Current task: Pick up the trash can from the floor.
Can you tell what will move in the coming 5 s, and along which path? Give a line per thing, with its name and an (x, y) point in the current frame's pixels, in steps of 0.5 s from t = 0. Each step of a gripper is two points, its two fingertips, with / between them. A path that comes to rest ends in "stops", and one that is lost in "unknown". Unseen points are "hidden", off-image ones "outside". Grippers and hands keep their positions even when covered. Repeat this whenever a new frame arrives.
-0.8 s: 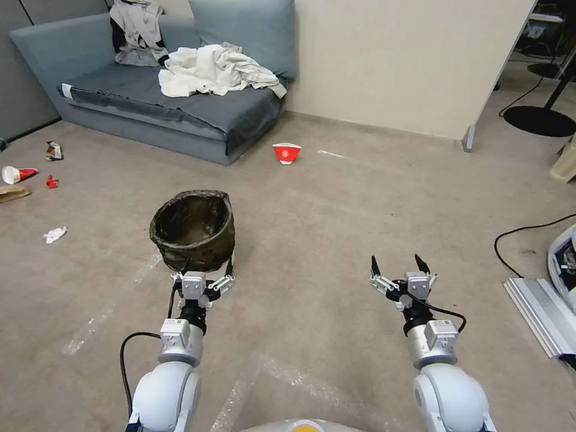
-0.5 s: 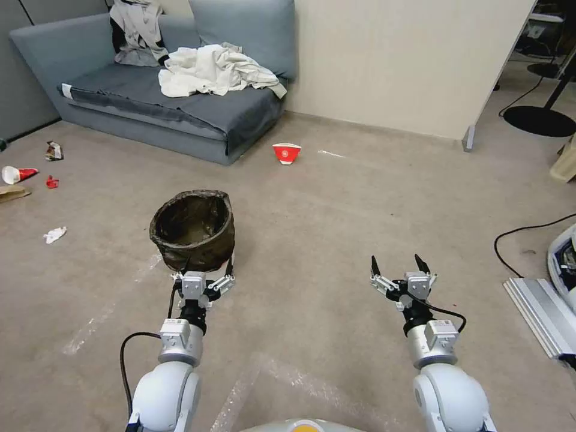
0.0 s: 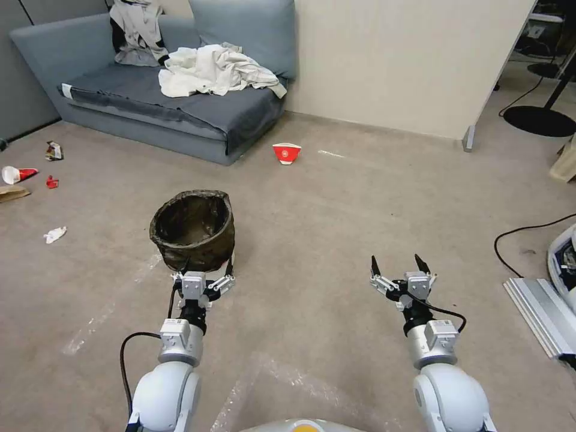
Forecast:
trash can with black liner: (193, 236) (193, 236) (193, 236) (193, 236) (210, 231) (256, 224) (272, 226) (275, 235) (274, 257) (273, 273) (272, 276)
robot's left gripper: (191, 255)/(232, 257) (190, 255)/(231, 257) (135, 237)/(192, 236) (123, 243)/(184, 242) (125, 245)/(185, 244) (124, 243)/(184, 243) (121, 239)/(182, 239) (121, 239)/(182, 239) (120, 240)/(181, 239) (131, 236)/(187, 234) (169, 238)/(214, 237)
robot's right gripper: (417, 252)/(374, 253) (417, 252)/(374, 253) (446, 243)/(392, 239) (448, 245)/(393, 241) (448, 245)/(394, 241) (448, 246)/(394, 241) (445, 247)/(392, 242) (442, 249)/(390, 244) (441, 250)/(389, 245) (441, 251)/(390, 246) (436, 257)/(386, 253)

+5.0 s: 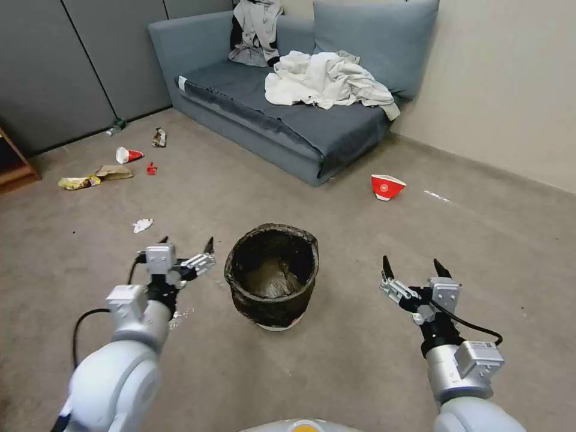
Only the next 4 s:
trash can with black liner: (272, 276) (272, 276) (272, 276) (273, 276) (275, 278) (276, 277) (273, 269) (270, 262) (268, 257)
robot's left gripper: (169, 238)/(214, 237) (204, 252)/(242, 250) (213, 265)/(248, 260) (222, 268)/(246, 265) (235, 272)/(241, 271) (235, 266)/(237, 266) (230, 238)/(232, 238) (221, 234)/(223, 234) (221, 238)/(223, 238)
robot's right gripper: (436, 257)/(386, 253) (434, 265)/(385, 261) (431, 268)/(383, 264) (428, 269)/(380, 266) (424, 268)/(377, 265) (423, 268)/(376, 266) (424, 268)/(378, 265) (427, 263)/(379, 260) (427, 261)/(380, 257)

